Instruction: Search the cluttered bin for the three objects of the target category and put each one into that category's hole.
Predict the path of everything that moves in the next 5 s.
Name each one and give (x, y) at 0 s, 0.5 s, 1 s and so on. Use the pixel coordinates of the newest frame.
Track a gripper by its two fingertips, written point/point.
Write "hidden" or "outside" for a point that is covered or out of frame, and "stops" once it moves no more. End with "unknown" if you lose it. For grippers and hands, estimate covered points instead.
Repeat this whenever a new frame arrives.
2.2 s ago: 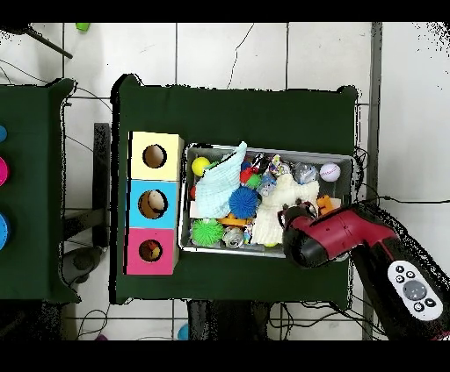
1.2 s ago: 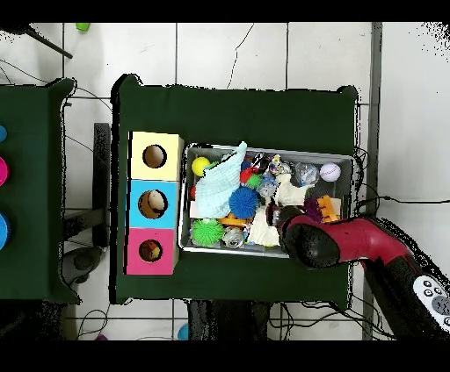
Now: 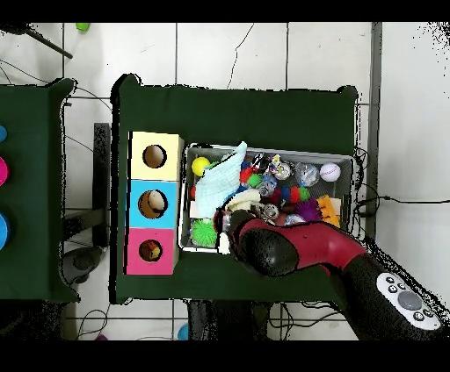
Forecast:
cream cloth: (238, 218) (234, 214) (231, 214) (242, 215) (264, 226) (289, 220) (296, 221) (280, 218) (257, 213) (251, 211) (251, 213)
gripper: (225, 207)/(225, 207) (222, 209)/(222, 209) (219, 211)/(219, 211) (242, 215)/(242, 215) (291, 223)/(291, 223) (311, 222)/(311, 222) (310, 221)/(310, 221) (282, 216)/(282, 216) (248, 213)/(248, 213) (229, 219)/(243, 216) (243, 220)/(257, 217)

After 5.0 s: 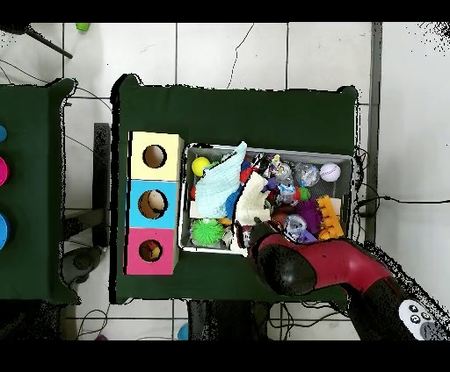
gripper: (241, 220)/(255, 217) (266, 216)/(280, 213) (290, 208)/(305, 203) (315, 191)/(330, 186) (334, 177)/(350, 172) (332, 177)/(347, 172) (320, 190)/(334, 185) (314, 199)/(327, 194) (302, 203)/(315, 198) (299, 205)/(311, 201) (303, 205)/(316, 201)

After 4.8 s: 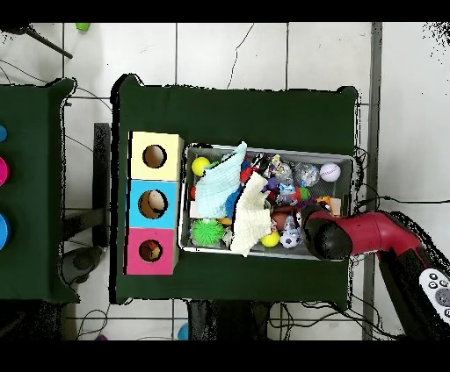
orange toy brick: (328, 216) (328, 216) (328, 216) (328, 216) (327, 216) (327, 214) (330, 211) (332, 210) (335, 205) (332, 200) (314, 195)
wooden block: (331, 206) (331, 206) (331, 206) (331, 206) (331, 206) (331, 205) (330, 204) (330, 202) (330, 197) (330, 193) (331, 192)
gripper: (300, 205)/(312, 200) (313, 210)/(327, 207) (325, 212)/(340, 209) (321, 217)/(334, 213) (319, 219)/(332, 214) (328, 214)/(341, 209) (330, 209)/(343, 205) (331, 207)/(344, 203) (334, 199)/(346, 198) (332, 196)/(335, 195) (312, 189)/(313, 189)

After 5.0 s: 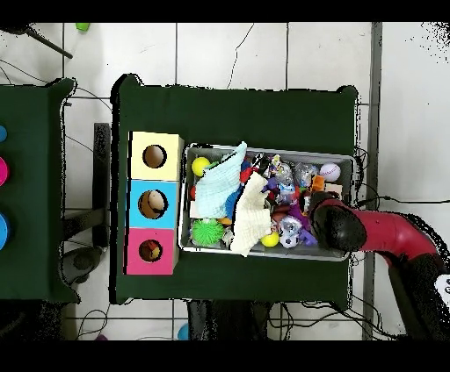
orange toy brick: (314, 195) (294, 195) (272, 197) (265, 198) stops
gripper: (312, 189)/(313, 189) (291, 187)/(291, 187) (266, 197)/(275, 198) (259, 208)/(273, 209) (276, 217)/(290, 215) (293, 216)/(307, 212) (314, 211)/(328, 208) (335, 203)/(350, 200) (338, 199)/(352, 195) (324, 203)/(338, 199) (323, 211)/(336, 208)

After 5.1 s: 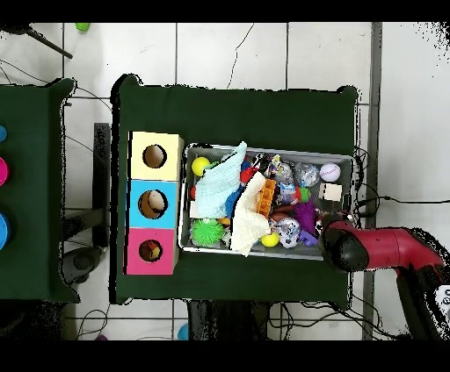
gripper: (322, 213)/(335, 209) (324, 218)/(337, 214) (322, 217)/(335, 214) (321, 207)/(333, 204) (325, 205)/(325, 205) (328, 210)/(328, 210) (332, 230)/(332, 230) (326, 234)/(341, 233) (324, 235)/(338, 234) (315, 237)/(328, 235) (306, 238)/(319, 235)

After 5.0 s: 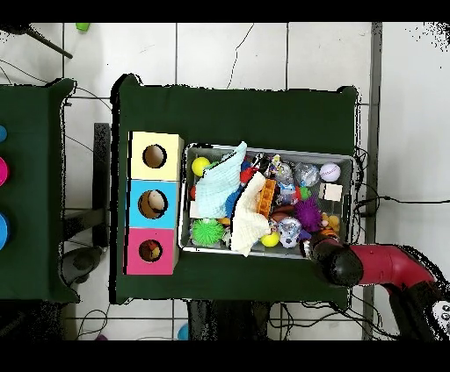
gripper: (306, 238)/(319, 235) (313, 231)/(326, 229) (318, 224)/(331, 222) (317, 222)/(329, 219) (316, 218)/(328, 214) (318, 213)/(331, 209) (320, 208)/(332, 203) (322, 202)/(333, 196) (324, 203)/(335, 196) (328, 206)/(339, 199) (333, 214)/(344, 207)

